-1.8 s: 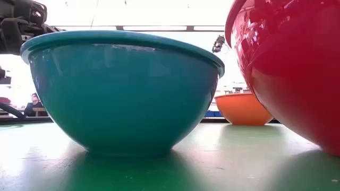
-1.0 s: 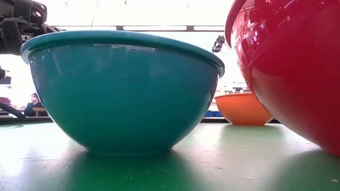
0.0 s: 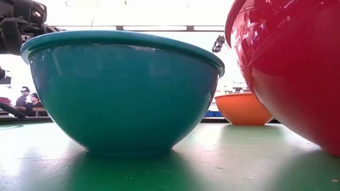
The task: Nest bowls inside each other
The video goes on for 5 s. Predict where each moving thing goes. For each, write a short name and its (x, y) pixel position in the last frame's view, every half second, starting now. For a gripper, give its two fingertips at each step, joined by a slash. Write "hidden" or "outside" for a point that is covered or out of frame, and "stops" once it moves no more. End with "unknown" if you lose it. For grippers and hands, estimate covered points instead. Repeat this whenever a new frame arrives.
orange bowl: (247, 108) (247, 108) (247, 108) (247, 108) (247, 108) (247, 108) (245, 108) (243, 108) (243, 108) (243, 108) (239, 108)
robot's left gripper: (84, 39)/(84, 39) (84, 26)/(84, 26) outside (94, 35)/(94, 34) (103, 50)/(103, 50) (114, 70)/(116, 67) (115, 82)/(118, 76) stops
robot's right gripper: (275, 74)/(274, 75) (277, 79)/(276, 80) (256, 62)/(255, 63) (257, 27)/(256, 28) (243, 51)/(243, 52) (234, 74)/(236, 73) (247, 103)/(255, 99) (250, 99)/(258, 95) (254, 96)/(263, 93) (250, 107)/(258, 105) (251, 108)/(254, 107)

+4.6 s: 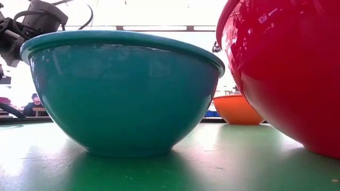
red bowl: (288, 70) (288, 70) (288, 70) (288, 70) (288, 70) (288, 70) (288, 70) (293, 68) (297, 63) stops
orange bowl: (243, 108) (238, 108) (234, 108) (229, 108) (235, 91) (240, 65) (236, 52) (233, 40) (261, 8) hidden hidden
robot's left gripper: (114, 83)/(118, 78) (114, 82)/(118, 78) (115, 82)/(118, 78) (126, 71)/(128, 67) (139, 46)/(141, 42) (143, 31)/(142, 25) (141, 22)/(138, 13) (143, 31)/(139, 22) (147, 33)/(143, 24) (145, 31)/(139, 21) (145, 32)/(140, 23)
robot's right gripper: (248, 108)/(256, 106) (250, 107)/(251, 107) (246, 105)/(247, 105) (243, 103)/(244, 103) (253, 79)/(254, 79) (263, 55)/(264, 55) (263, 55)/(264, 56) (267, 51)/(268, 52) outside/(294, 2) outside outside

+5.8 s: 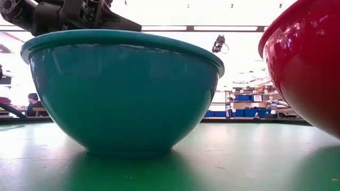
robot's left gripper: (146, 36)/(141, 27) (145, 47)/(142, 40) (145, 57)/(143, 52) (143, 63)/(141, 58) (145, 67)/(145, 63) (145, 67)/(146, 64) (144, 69)/(146, 66) (143, 71)/(146, 68) (143, 71)/(146, 69) (144, 69)/(147, 67) (144, 68)/(147, 66)
robot's right gripper: outside outside (262, 19)/(268, 28) (205, 44)/(214, 50) (207, 52)/(217, 55) (207, 58)/(215, 61) (207, 84)/(216, 87) (190, 92)/(199, 95) (189, 104)/(198, 106) (189, 105)/(196, 107) (196, 108)/(203, 109)

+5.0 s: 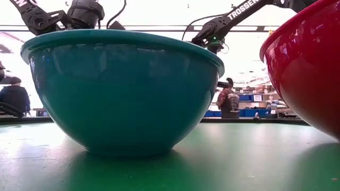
lime green bowl: hidden hidden hidden hidden hidden (201, 103) (224, 63) (273, 28) (304, 20) (315, 20) (320, 24)
robot's left gripper: (144, 68)/(147, 66) (144, 68)/(147, 66) (144, 70)/(146, 68) (145, 66)/(147, 65) (148, 61)/(148, 58) (147, 61)/(148, 59) (148, 60)/(148, 58) (149, 55)/(150, 54) (149, 55)/(150, 54) (151, 46)/(152, 45) (153, 39)/(154, 37)
robot's right gripper: (196, 108)/(203, 109) (199, 89)/(203, 90) (183, 94)/(181, 92) (179, 98)/(179, 97) (185, 108)/(186, 107) (193, 101)/(193, 100) (237, 52)/(236, 52) outside outside outside outside

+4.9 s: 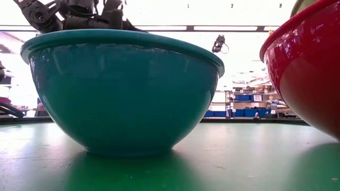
lime green bowl: (318, 22) (325, 31) hidden hidden hidden hidden hidden hidden hidden hidden hidden
robot's left gripper: (153, 38)/(154, 36) (153, 39)/(152, 34) (151, 36)/(150, 30) (151, 37)/(150, 32) (143, 52)/(142, 45) (127, 49)/(124, 40) (99, 38)/(88, 24) (102, 44)/(96, 30) (97, 71)/(93, 57) (107, 77)/(102, 57) (108, 92)/(105, 75)
robot's right gripper: outside outside outside outside outside (216, 19)/(219, 27) (165, 31)/(171, 38) (160, 43)/(166, 47) (173, 62)/(177, 63) (185, 73)/(188, 74) (186, 74)/(189, 74)

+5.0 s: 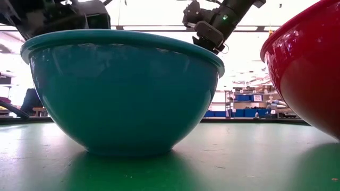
teal bowl: (123, 88) (115, 85) (91, 75) (101, 72) (163, 78) (195, 68) (205, 62) (220, 55) (269, 30) (319, 6) (320, 10)
robot's left gripper: (108, 92)/(105, 75) (108, 107)/(107, 100) (105, 103)/(104, 102) (124, 79)/(124, 79) (169, 51)/(169, 51) (181, 46)/(182, 45) (188, 39)/(188, 39) (187, 33)/(189, 30) (173, 23)/(176, 15) (170, 12)/(170, 4) (172, 17)/(172, 10)
robot's right gripper: (186, 74)/(189, 74) (187, 75)/(190, 75) (190, 77)/(193, 77) (198, 58)/(201, 61) (231, 22)/(232, 31) (214, 35)/(215, 41) (210, 50)/(210, 52) (218, 55)/(218, 55) (253, 21)/(253, 22) outside outside

